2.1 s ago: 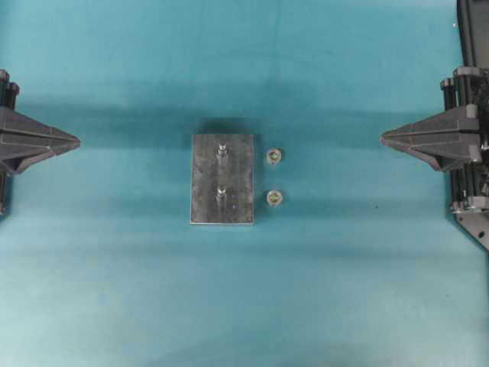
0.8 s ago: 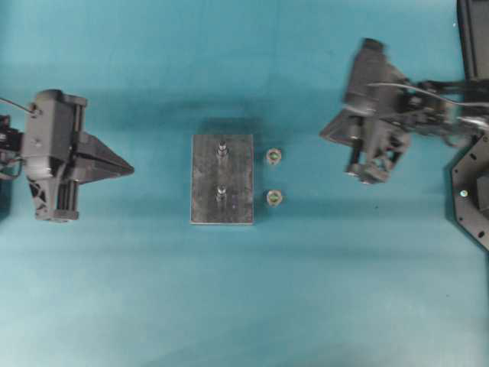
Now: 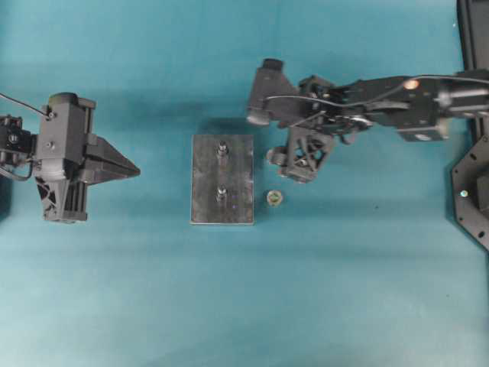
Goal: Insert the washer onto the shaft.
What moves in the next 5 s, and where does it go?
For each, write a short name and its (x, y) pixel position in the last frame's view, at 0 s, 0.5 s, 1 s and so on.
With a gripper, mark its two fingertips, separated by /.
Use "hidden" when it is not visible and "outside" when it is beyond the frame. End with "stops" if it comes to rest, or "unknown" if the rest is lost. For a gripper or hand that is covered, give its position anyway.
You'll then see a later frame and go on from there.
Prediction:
metal washer: (274, 156) (274, 156) (274, 156) (274, 156) hidden hidden hidden hidden hidden hidden (222, 151)
robot's right gripper: (275, 161)/(285, 122) (271, 171)/(280, 133) (272, 171)/(279, 137) (272, 162)/(275, 148) (268, 147)/(271, 133) (239, 143)/(241, 127) (225, 145)/(226, 129) (222, 151)/(223, 135) (221, 152)/(222, 136) (219, 164)/(223, 124) (232, 160)/(238, 113)

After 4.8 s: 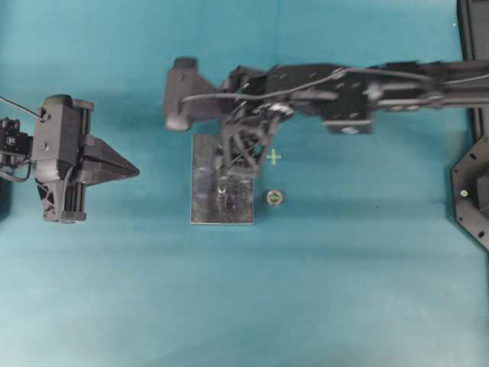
metal washer: (274, 198) (274, 198) (274, 198) (274, 198) (274, 198) (274, 198) (259, 195) (238, 191) (223, 190) stops
robot's right gripper: (219, 163)/(225, 117) (269, 177)/(272, 130) (281, 209)/(281, 164) (281, 217)/(280, 176) (274, 214)/(274, 182) (279, 206)/(279, 191) (275, 196)/(276, 181) (236, 195)/(237, 177) (225, 197)/(224, 180) stops

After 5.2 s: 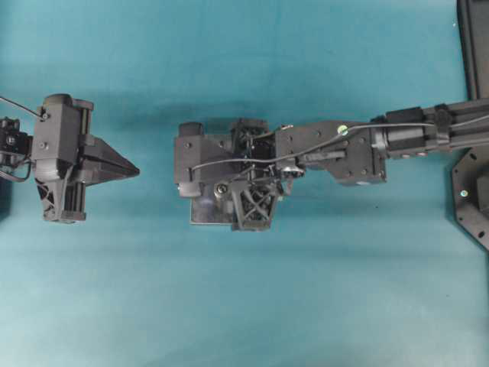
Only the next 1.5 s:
robot's right gripper: (229, 202)/(229, 168) (227, 206)/(227, 166) (230, 219)/(230, 184) (217, 195)/(220, 162)

